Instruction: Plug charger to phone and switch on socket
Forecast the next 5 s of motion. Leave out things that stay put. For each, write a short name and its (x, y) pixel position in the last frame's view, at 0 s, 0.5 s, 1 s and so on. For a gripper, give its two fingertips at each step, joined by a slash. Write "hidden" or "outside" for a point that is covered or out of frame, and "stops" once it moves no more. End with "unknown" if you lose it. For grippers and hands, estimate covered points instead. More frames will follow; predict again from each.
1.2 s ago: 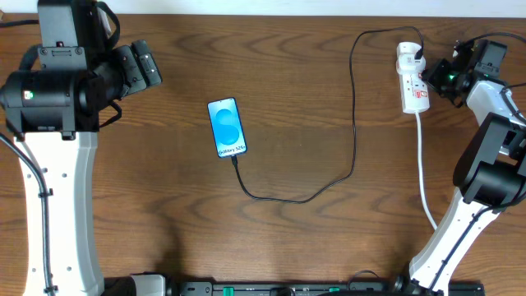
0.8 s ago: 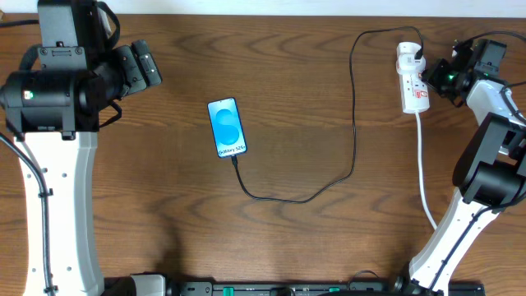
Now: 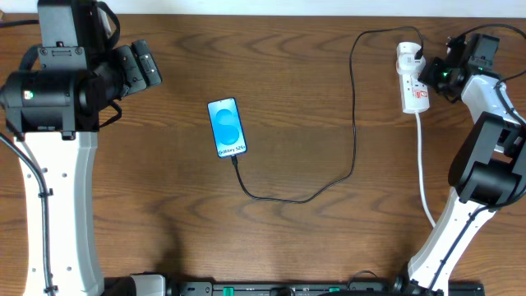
robot's right gripper: (423, 74)/(423, 74) (420, 76)/(420, 76) (409, 77)/(409, 77) (428, 49)/(428, 49) (452, 74)/(457, 75) (443, 97)/(497, 104) (441, 129)/(500, 134) (453, 124)/(519, 127) (430, 128)/(493, 128) (395, 159)/(449, 154) (372, 170)/(419, 162)

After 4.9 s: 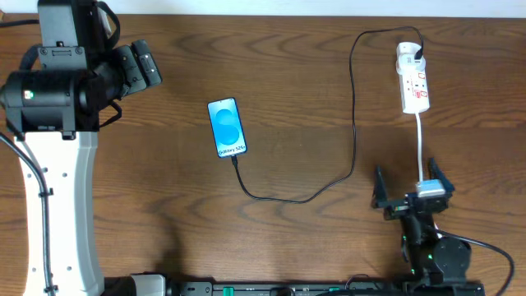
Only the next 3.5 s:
robot's left gripper: (98, 76)/(149, 60) (98, 76)/(149, 60) (98, 76)/(149, 60) (100, 62)/(151, 47) (120, 115)/(169, 113) (134, 159)/(180, 162) (134, 167)/(179, 169) (134, 167)/(179, 169)
robot's right gripper: (378, 167)/(426, 160) (370, 172)/(416, 164) stops

